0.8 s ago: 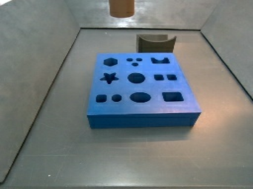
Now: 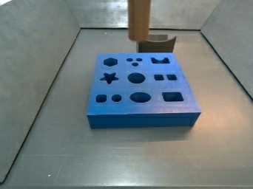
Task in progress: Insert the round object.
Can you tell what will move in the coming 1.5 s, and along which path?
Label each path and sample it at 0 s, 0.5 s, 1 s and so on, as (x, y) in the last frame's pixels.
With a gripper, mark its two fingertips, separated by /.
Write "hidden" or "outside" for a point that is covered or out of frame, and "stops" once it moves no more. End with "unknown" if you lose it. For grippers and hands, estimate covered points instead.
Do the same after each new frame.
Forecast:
brown cylinder: (139, 15) (144, 44) (140, 54) (137, 60)
robot gripper: outside (132, 38)/(157, 37) (128, 48)/(152, 47) (126, 55)/(149, 55)

